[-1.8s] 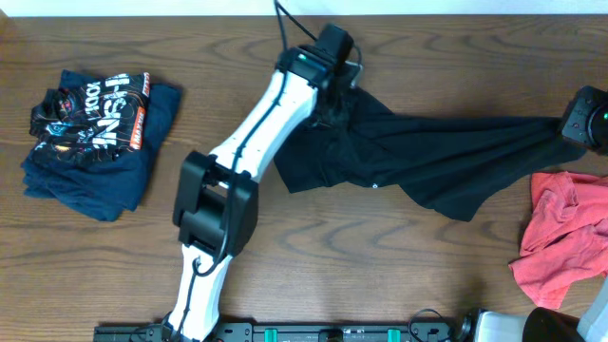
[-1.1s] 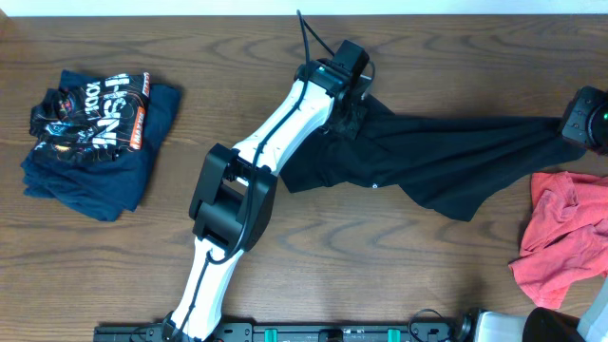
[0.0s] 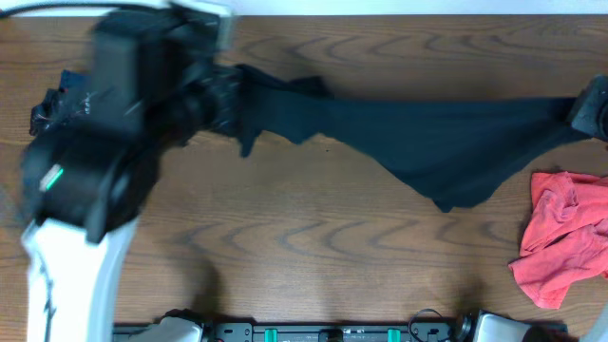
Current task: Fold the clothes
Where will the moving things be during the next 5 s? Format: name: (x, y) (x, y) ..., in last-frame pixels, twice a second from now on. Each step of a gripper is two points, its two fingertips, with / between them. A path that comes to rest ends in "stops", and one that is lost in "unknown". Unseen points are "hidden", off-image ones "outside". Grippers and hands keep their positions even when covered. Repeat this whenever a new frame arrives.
black shirt: (409, 131) (394, 103) (380, 76) (308, 20) (344, 104) (370, 166) (366, 165) (365, 164) (365, 164) (364, 164) (359, 166)
robot's left gripper: (235, 72)/(236, 73) (226, 56)/(227, 56) outside outside (227, 151)/(228, 150) (251, 239)/(252, 239) (261, 196)/(262, 196) (264, 171)/(265, 170) (256, 186)/(264, 184) (246, 197)/(261, 192) (238, 213)/(257, 208)
robot's right gripper: (590, 104)/(590, 104) (597, 82)/(597, 82) outside (571, 12)/(571, 12) (551, 156)/(551, 156) (541, 215)/(541, 215) (524, 182)/(524, 182) (512, 161)/(512, 161) (507, 163)/(511, 165) (508, 180)/(520, 184) (498, 202)/(507, 206)

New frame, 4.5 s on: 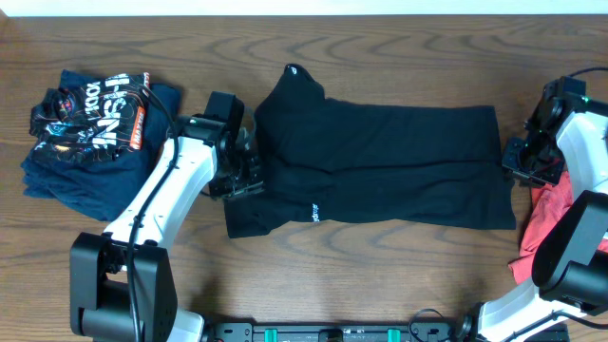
black shirt: (365, 164) (359, 166) (354, 168) (349, 169) (344, 170) (340, 171) stops
robot's left gripper: (248, 194)/(262, 189) (239, 212)/(257, 207) (233, 225)/(252, 219) (193, 222)/(210, 211) (184, 235)/(207, 224) (190, 121)/(225, 111) (242, 79)/(271, 75) (270, 82)/(271, 82) (263, 72)/(264, 71) (263, 82)/(264, 82) (263, 85)/(263, 85)
robot's right gripper: (507, 178)/(519, 183) (498, 202)/(507, 205) (497, 203)/(506, 207) (492, 210)/(500, 213) (491, 215)/(496, 217) (485, 152)/(521, 171) (475, 152)/(509, 170) (482, 148)/(504, 159) (484, 99)/(514, 110) (459, 108)/(472, 111) (455, 110)/(473, 115)

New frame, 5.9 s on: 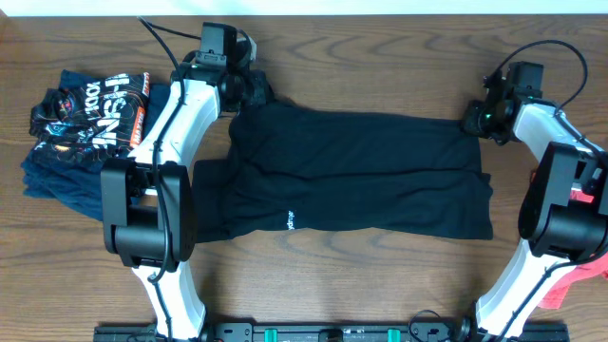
black shirt: (339, 173) (339, 184) (339, 201) (339, 201) (339, 201) (339, 201) (344, 200) (369, 196) (363, 196) (357, 197) (356, 197)
robot's left gripper: (262, 94)/(263, 94) (249, 130)/(250, 130) (242, 176)/(243, 176) (230, 193)/(256, 187) (232, 183)/(259, 177) (232, 187)/(259, 180) (232, 185)/(259, 179) stops
robot's right gripper: (468, 124)/(468, 124) (491, 139)/(491, 139) (499, 177)/(499, 177) (497, 180)/(504, 182) (498, 192)/(517, 196) (472, 198)/(504, 208) (464, 203)/(481, 209) (506, 183)/(506, 183) (480, 165)/(482, 165) (422, 175)/(434, 173) (417, 178)/(440, 173)

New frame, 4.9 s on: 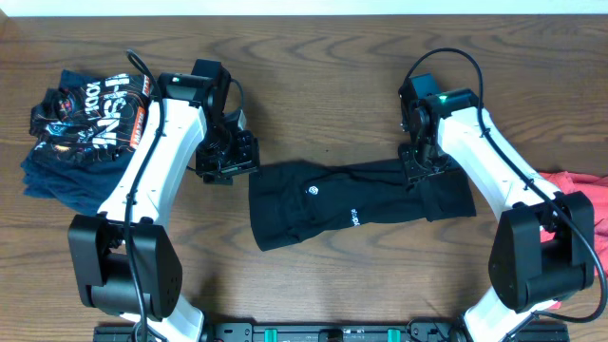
black shirt: (356, 197) (356, 197) (356, 197) (357, 196) (359, 195) (359, 195) (349, 194) (330, 193) (323, 193) (317, 194) (307, 190)
robot's left gripper: (233, 181)/(260, 175) (233, 181)/(260, 175) (233, 181)/(260, 175) (231, 191)/(264, 184) (261, 215)/(299, 210) (285, 208)/(287, 208) (262, 202)/(263, 202) (221, 195)/(257, 185) (215, 205)/(255, 195) (243, 202)/(245, 201) (212, 176)/(214, 176)
robot's right gripper: (415, 178)/(438, 173) (448, 186)/(461, 186) (391, 186)/(403, 185) (398, 174)/(414, 173) (408, 153)/(431, 152) stops

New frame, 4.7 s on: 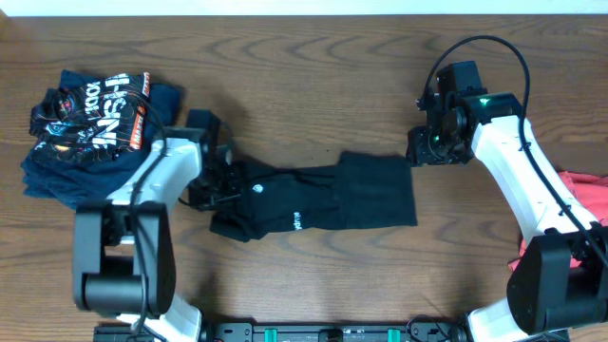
black shirt: (314, 195) (302, 186) (326, 190) (334, 189) (335, 187) (334, 188) (337, 187) (353, 176) (366, 156) (366, 156) (359, 156)
robot's left gripper: (229, 205)/(231, 205) (220, 162)/(221, 161) (319, 173)/(321, 174) (341, 177)/(358, 183) (305, 126)/(331, 133) (283, 146)/(306, 150) (282, 156)/(303, 159) (270, 190)/(282, 190) (281, 139)/(308, 139) (307, 152)/(330, 159) (313, 170)/(316, 171)
robot's right gripper: (408, 157)/(432, 156) (408, 159)/(434, 158) (409, 161)/(434, 160) (409, 164)/(435, 163) (388, 159)/(411, 155) (355, 178)/(372, 170) (348, 209)/(362, 205) (371, 168)/(390, 160) (383, 138)/(410, 127) (367, 168)/(392, 160) (370, 175)/(395, 169)

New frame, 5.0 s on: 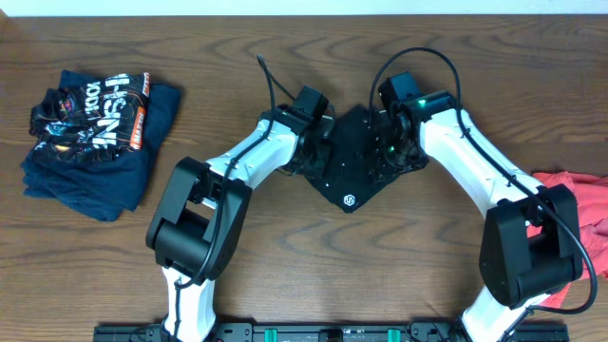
black shirt: (359, 156) (345, 174) (341, 181) (341, 181) (340, 181) (339, 179) (338, 177) (338, 177) (336, 172) (298, 139) (188, 82)
robot's left gripper: (313, 170)/(316, 171) (301, 208)/(307, 208) (279, 186)/(301, 186) (310, 172)/(326, 174) (309, 192)/(324, 194) (306, 194)/(324, 194) (280, 152)/(324, 154) (274, 149)/(309, 144) (324, 158)/(331, 158) (278, 101)/(280, 101) (123, 75)/(125, 74)
robot's right gripper: (370, 175)/(395, 169) (390, 171)/(416, 166) (372, 181)/(388, 178) (353, 196)/(354, 196) (350, 214)/(352, 214) (363, 198)/(367, 199) (397, 166)/(406, 167) (400, 150)/(419, 151) (400, 152)/(419, 153) (403, 155)/(422, 156) (405, 157)/(424, 157)

